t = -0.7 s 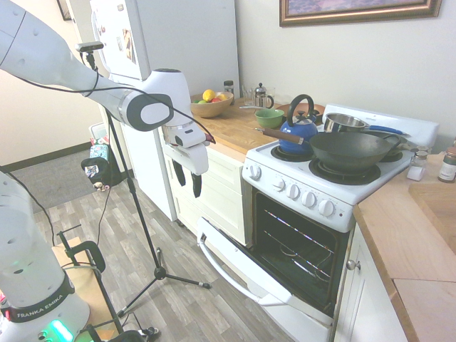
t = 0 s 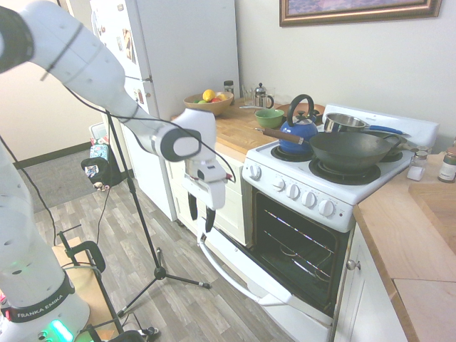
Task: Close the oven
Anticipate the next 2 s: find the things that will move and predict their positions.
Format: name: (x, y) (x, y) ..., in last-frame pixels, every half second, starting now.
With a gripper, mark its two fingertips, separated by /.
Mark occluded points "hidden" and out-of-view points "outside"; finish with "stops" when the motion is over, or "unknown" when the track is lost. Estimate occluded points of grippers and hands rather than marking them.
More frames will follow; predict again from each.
white oven door: (256, 274) (256, 274) (256, 274) (258, 274) (276, 267)
gripper: (208, 225)/(195, 214) (223, 259)/(210, 244) (218, 274)/(204, 259) (226, 267)/(212, 254) (240, 247)/(227, 236)

